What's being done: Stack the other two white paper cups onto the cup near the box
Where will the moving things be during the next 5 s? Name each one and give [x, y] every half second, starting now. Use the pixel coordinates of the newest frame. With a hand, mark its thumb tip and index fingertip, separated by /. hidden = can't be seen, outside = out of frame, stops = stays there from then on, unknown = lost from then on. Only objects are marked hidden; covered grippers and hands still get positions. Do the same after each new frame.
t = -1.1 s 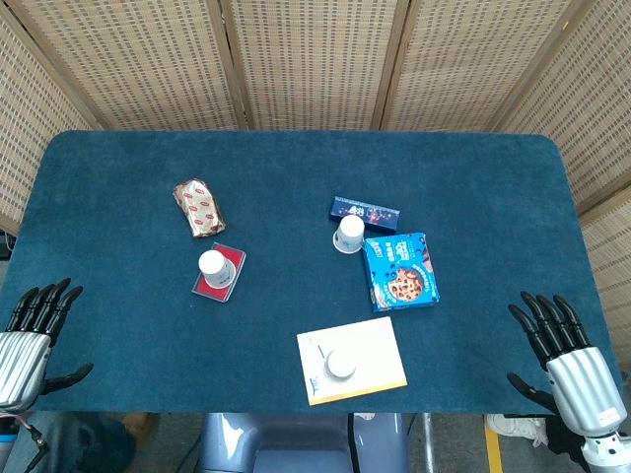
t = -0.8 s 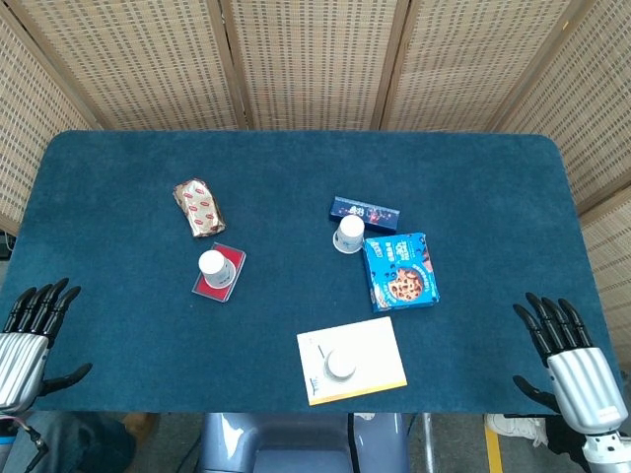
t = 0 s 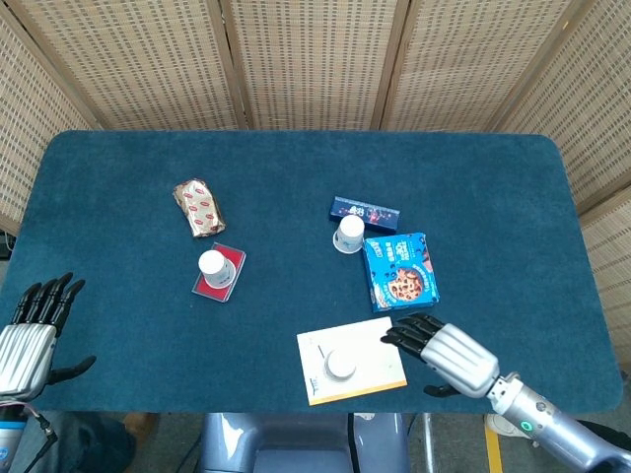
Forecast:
white paper cup: [340, 366] [340, 366] [340, 366] [339, 362] [341, 320] [353, 243] [356, 214] [349, 223] [349, 226] stops
left robot hand: [96, 358]/[85, 281] [99, 355]/[89, 279] [99, 355]/[90, 279] [99, 355]/[89, 279] [97, 352]/[86, 276] [90, 344]/[75, 268] [83, 337]/[65, 262] [80, 334]/[61, 260] [79, 333]/[59, 259] [90, 332]/[75, 258] [106, 330]/[96, 257]
right robot hand: [425, 389]/[381, 339] [375, 386]/[329, 345] [348, 386]/[313, 351] [337, 375]/[318, 357] [338, 331]/[325, 317] [349, 255]/[339, 238] [349, 224]/[342, 209] [342, 229]/[333, 213] [343, 236]/[324, 189] [385, 262]/[361, 198] [441, 290]/[420, 224]

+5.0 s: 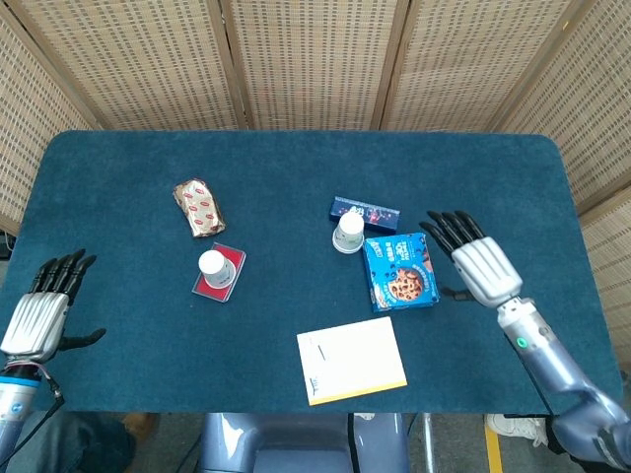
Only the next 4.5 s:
white paper cup: [216, 269] [216, 269] [216, 269] [217, 269] [220, 270] [267, 225] [325, 209] [346, 213] [351, 220] [350, 226]
left robot hand: [106, 330]/[96, 257] [158, 301]/[175, 231] [195, 287]/[214, 239] [202, 282]/[221, 244] [206, 278]/[222, 249] [252, 236]/[267, 202] [312, 220]/[330, 186] [334, 224]/[355, 186] [336, 228]/[367, 167] [298, 232]/[327, 166]
right robot hand: [441, 290]/[420, 224] [479, 352]/[469, 280] [483, 348]/[478, 274] [486, 348]/[483, 273] [488, 347]/[485, 271] [498, 338]/[504, 260] [513, 329]/[525, 252] [521, 326]/[535, 248] [520, 326]/[536, 248] [514, 329]/[527, 252]

